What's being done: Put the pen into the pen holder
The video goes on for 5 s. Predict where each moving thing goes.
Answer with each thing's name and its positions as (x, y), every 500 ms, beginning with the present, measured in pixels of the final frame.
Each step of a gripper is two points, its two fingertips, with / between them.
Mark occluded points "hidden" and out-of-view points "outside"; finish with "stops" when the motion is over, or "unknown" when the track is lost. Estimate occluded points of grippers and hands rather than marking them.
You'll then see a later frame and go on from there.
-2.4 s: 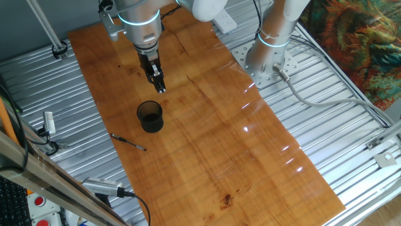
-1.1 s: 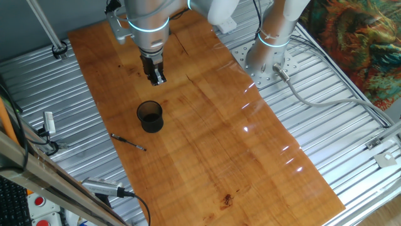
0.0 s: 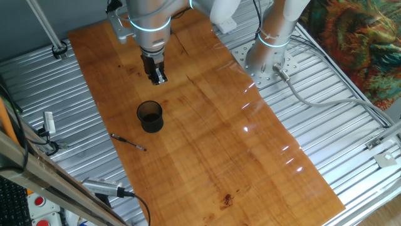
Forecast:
gripper: (154, 83)/(154, 83) (139, 88)/(139, 88) (120, 99)/(120, 99) (113, 109)/(113, 109) (115, 123)/(115, 123) (114, 135)/(114, 135) (114, 137)/(114, 137) (116, 139)/(116, 136) (122, 139)/(121, 130) (119, 141)/(119, 132) (119, 143)/(118, 134)

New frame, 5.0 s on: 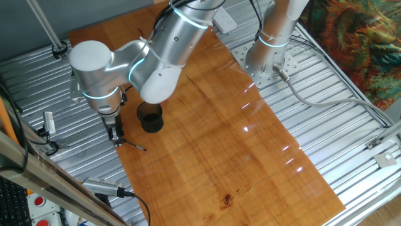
black and silver pen: (128, 143) (128, 138) (125, 136) (122, 128) (120, 122) (120, 120) stops
gripper: (119, 143)/(118, 134) (118, 142)/(117, 137) (117, 139)/(116, 137) (114, 131)/(113, 129) (111, 125)/(111, 123) stops

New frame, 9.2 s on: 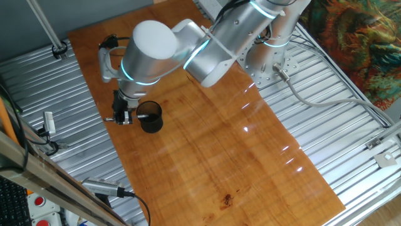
black and silver pen: (126, 118) (130, 118) (134, 117) (137, 116) (137, 116) (137, 115) (137, 115) (137, 115) (137, 115) (139, 115) (140, 117)
gripper: (116, 119)/(116, 117) (118, 120)/(118, 117) (123, 119)/(123, 116) (127, 117)/(126, 114) stops

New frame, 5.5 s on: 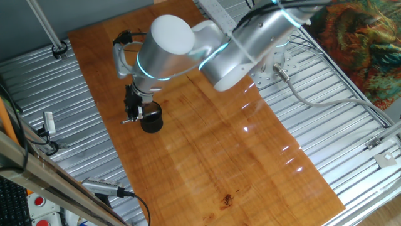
black mesh pen holder: (150, 117) (150, 117) (150, 117) (150, 117) (150, 117) (150, 117) (151, 117) (151, 116) (159, 118) stops
gripper: (128, 115)/(127, 110) (130, 110)/(130, 110) (121, 118)/(121, 118) (123, 122)/(121, 113) (123, 124)/(121, 114) (125, 125)/(123, 116) (126, 129)/(124, 119) (126, 126)/(124, 120) (126, 123)/(126, 121) (127, 120)/(126, 118) (126, 115)/(125, 113)

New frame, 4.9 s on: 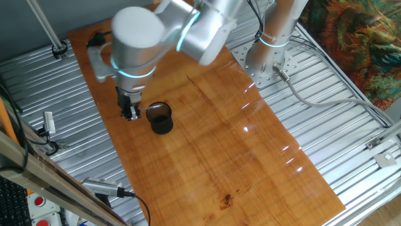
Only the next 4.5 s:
black and silver pen: (141, 110) (140, 111) (140, 114) (143, 117) (145, 117) (147, 121) (147, 119) (147, 121) (148, 137) (148, 143)
gripper: (126, 116)/(125, 114) (124, 116)/(123, 114) (124, 118)/(123, 116) (127, 121)/(126, 119) (129, 121)/(128, 119) (131, 124)/(131, 122) (132, 122)/(131, 120) (132, 124)/(131, 122) (129, 126)/(128, 123) (136, 123)/(134, 115)

